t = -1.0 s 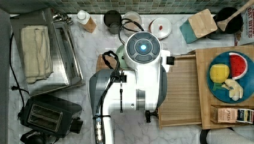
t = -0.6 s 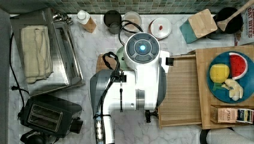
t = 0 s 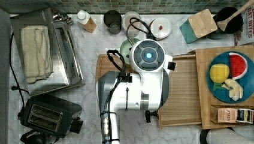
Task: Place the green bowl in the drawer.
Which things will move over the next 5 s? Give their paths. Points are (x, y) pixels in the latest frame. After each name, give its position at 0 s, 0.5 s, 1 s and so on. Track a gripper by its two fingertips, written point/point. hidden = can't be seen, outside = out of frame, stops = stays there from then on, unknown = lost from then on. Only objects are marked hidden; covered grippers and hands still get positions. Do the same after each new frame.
green bowl: (132, 51) (151, 63) (172, 72) (180, 75) (183, 78) (182, 80) (181, 83) (181, 86) (180, 90) stops
gripper: (141, 66)/(139, 62) (157, 78)/(155, 75) (175, 87)/(175, 83) (183, 85)/(183, 81) (183, 93)/(183, 89) (181, 95)/(181, 92) (182, 95)/(182, 92) (181, 98)/(181, 95) (181, 102)/(181, 99) stops

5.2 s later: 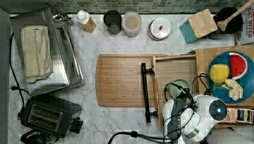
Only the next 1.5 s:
gripper: (180, 102)/(180, 99) (179, 107)/(179, 96) (178, 110)/(179, 93) (178, 109)/(178, 93)

